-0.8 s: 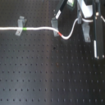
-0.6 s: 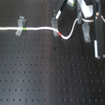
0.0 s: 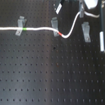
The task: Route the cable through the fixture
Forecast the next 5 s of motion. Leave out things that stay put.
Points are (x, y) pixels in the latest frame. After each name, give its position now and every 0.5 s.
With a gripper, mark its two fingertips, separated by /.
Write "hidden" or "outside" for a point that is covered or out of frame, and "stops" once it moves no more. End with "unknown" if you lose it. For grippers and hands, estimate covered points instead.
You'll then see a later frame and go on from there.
white cable: (57, 31) (57, 31) (57, 31) (58, 32) stops
robot gripper: (82, 17)/(81, 15) (81, 21)/(80, 19) (80, 23)/(79, 21) (79, 28)/(78, 25) (79, 34)/(78, 31) (79, 36)/(78, 34) (80, 37)/(80, 34) (77, 35)/(77, 32) (77, 34)/(77, 32) (78, 33)/(78, 31) (78, 32)/(79, 30)

